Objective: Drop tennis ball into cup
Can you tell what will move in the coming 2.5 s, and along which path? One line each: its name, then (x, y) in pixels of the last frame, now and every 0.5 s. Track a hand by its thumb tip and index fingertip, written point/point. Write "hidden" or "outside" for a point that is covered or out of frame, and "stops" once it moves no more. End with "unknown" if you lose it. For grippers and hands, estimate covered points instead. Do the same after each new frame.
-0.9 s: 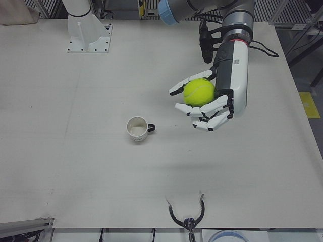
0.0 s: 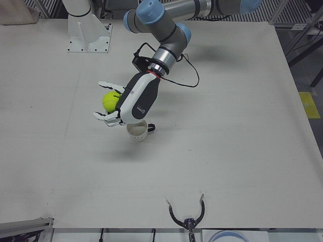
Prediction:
yellow tennis ball: (113, 102) (116, 108) (121, 115) (133, 125) (138, 130) (138, 130)
five-fingered robot hand: (99, 84)/(94, 113) (103, 88)/(98, 130) (106, 91)/(103, 143) (110, 89)/(112, 144) (109, 85)/(112, 142) (104, 77)/(103, 135)

